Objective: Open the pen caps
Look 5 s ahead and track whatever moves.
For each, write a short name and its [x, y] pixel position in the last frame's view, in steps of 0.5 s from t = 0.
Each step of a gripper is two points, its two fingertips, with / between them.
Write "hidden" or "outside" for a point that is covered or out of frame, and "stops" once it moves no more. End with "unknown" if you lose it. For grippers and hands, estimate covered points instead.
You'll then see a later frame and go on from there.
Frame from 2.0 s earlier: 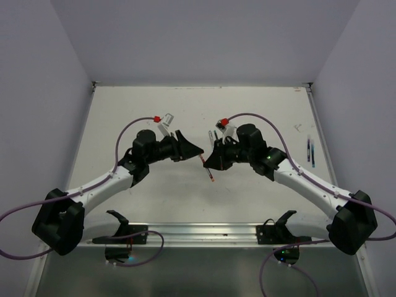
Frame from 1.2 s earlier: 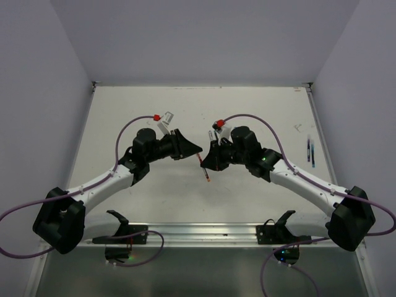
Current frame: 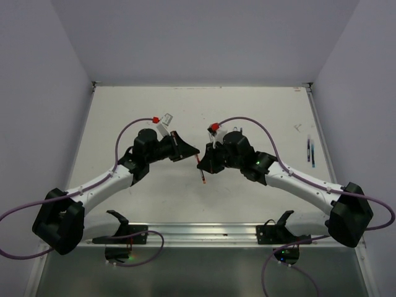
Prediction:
orange pen: [201, 169] [201, 172] [212, 178] [242, 147] [247, 143] stops
clear pen cap: [196, 153] [187, 150] [168, 136] hidden hidden hidden hidden hidden [148, 152] hidden hidden
robot's left gripper: [198, 151]/[198, 150] [184, 140]/[184, 140] [168, 130]/[168, 130] [147, 145]/[147, 145] [142, 151]/[142, 151] [146, 152]/[146, 152] [145, 152]/[149, 151] [143, 154]/[149, 151] [141, 146]/[147, 143] [160, 153]/[168, 150] [197, 169]/[204, 171]
robot's right gripper: [198, 166]/[199, 166] [199, 176]/[199, 176] [211, 180]/[211, 180] [244, 142]/[244, 142] [246, 140]/[246, 140] [245, 139]/[245, 139] [244, 139]/[245, 139] [243, 139]/[246, 139] [243, 132]/[248, 133] [260, 133]/[268, 135] [289, 148]/[298, 152]

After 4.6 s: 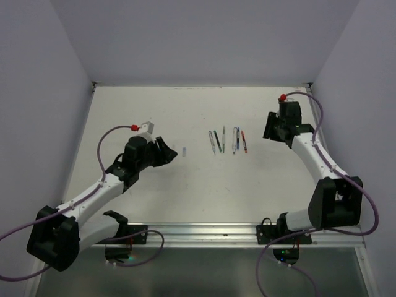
purple pen: hidden hidden [309, 150] [309, 150] [309, 150] [308, 150] [308, 149] [306, 148] [299, 144] [272, 143] [227, 157]
robot's left gripper: [167, 154]/[176, 153] [197, 169]/[205, 172] [198, 169]/[206, 173] [198, 171]/[206, 174] [198, 171]/[206, 174] [197, 172]/[205, 175] [197, 172]/[205, 176] [197, 172]/[205, 176] [194, 171]/[203, 175] [191, 155]/[200, 157] [193, 147]/[201, 145]
robot's right gripper: [265, 134]/[274, 136] [292, 150]/[301, 154] [300, 155]/[309, 160] [302, 149]/[312, 154] [302, 150]/[312, 154] [302, 152]/[311, 156] [303, 152]/[310, 155] [303, 151]/[306, 152] [297, 149]/[297, 149] [269, 146]/[269, 146] [218, 163]/[218, 163]

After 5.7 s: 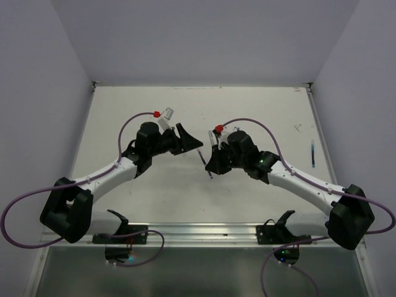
purple pen: [205, 165] [200, 168] [201, 168] [201, 168] [202, 176] [208, 186] [233, 153] [251, 140] [252, 140] [250, 139] [248, 139]
clear pen cap: [199, 151] [193, 153] [194, 153] [195, 153] [191, 146] [181, 135] [160, 140] hidden hidden hidden hidden
robot's left gripper: [195, 146]/[202, 143] [195, 148]/[201, 146] [198, 148]/[198, 148] [199, 149]/[199, 149] [198, 151]/[198, 150] [185, 132]/[185, 132] [150, 142]/[151, 142] [132, 152]/[132, 152] [134, 153]/[135, 152] [141, 148]/[143, 147] [141, 148]/[146, 145]
robot's right gripper: [207, 168]/[207, 168] [202, 171]/[202, 171] [202, 169]/[202, 169] [196, 168]/[201, 165] [196, 169]/[196, 168] [202, 189]/[202, 188] [237, 148]/[238, 148] [253, 138]/[253, 138] [249, 138]/[249, 138] stops

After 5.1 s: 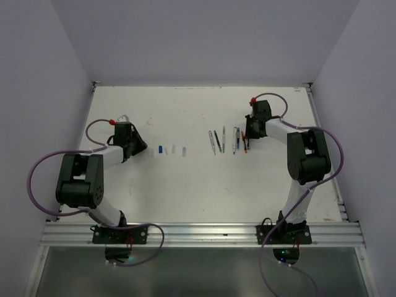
robot's left gripper: [141, 148]/[146, 145] [139, 151]/[144, 148] [143, 143]/[149, 140] [176, 150]/[186, 149] [183, 145]/[194, 145] stops
robot's right gripper: [246, 137]/[247, 137] [244, 137]/[248, 137] [251, 126]/[259, 127] [283, 138]/[293, 143] [296, 149]/[309, 156] [303, 152]/[316, 159] [304, 152]/[317, 159] [304, 153]/[316, 160] [302, 152]/[314, 160] [304, 153]/[312, 158] [308, 154]/[309, 155]

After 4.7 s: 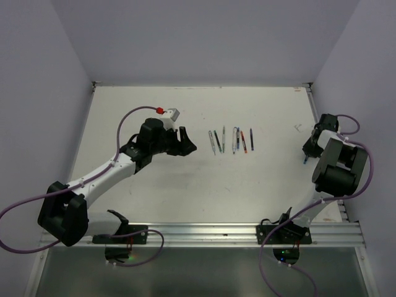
teal pen: [309, 153] [309, 153] [299, 150] [261, 134] [222, 141] [205, 155] [203, 158] [202, 159] [201, 160] stops
clear pen cap: hidden hidden hidden hidden [216, 127] [198, 141] [196, 144] [195, 145] stops
robot's left gripper: [185, 146]/[196, 147] [184, 146]/[195, 148] [184, 147]/[195, 148] [184, 148]/[195, 148] [192, 142]/[201, 141] [194, 141]/[202, 139] [194, 142]/[201, 140] [195, 142]/[200, 140] stops
robot's right gripper: [307, 154]/[310, 156] [308, 154]/[308, 154] [297, 151]/[298, 152] [260, 135]/[260, 135] [217, 146]/[217, 146] [204, 156]/[204, 156] [204, 158]/[204, 158] [202, 159]/[202, 159] [201, 160]/[201, 160] [197, 160]/[200, 158] [196, 159]/[197, 159]

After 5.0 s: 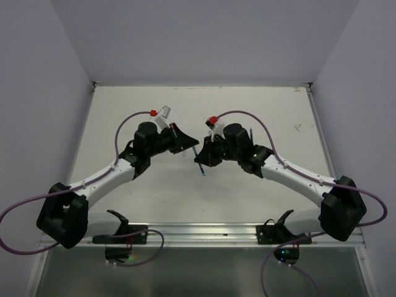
teal pen: [199, 161] [196, 163] [202, 164] [219, 158] [250, 142] [258, 146] [255, 142] stops
clear pen cap: [193, 146] [189, 148] [182, 139] [178, 134] hidden hidden [140, 149] stops
robot's left gripper: [197, 142]/[198, 141] [192, 144]/[193, 144] [182, 128]/[183, 127] [165, 136]/[166, 136] [134, 145]/[135, 144] [133, 151]/[134, 150] [137, 148]/[138, 148] [138, 148]/[141, 145] [135, 148]/[142, 144] [130, 149]/[141, 141] [132, 142]/[147, 131]
robot's right gripper: [196, 159]/[196, 159] [194, 162]/[194, 162] [202, 166]/[202, 166] [222, 154]/[222, 154] [252, 139]/[252, 139] [257, 145]/[257, 145] [255, 140]/[256, 140] [254, 141]/[257, 141] [253, 140]/[258, 141] [252, 139]/[262, 141] [252, 141]/[272, 144]

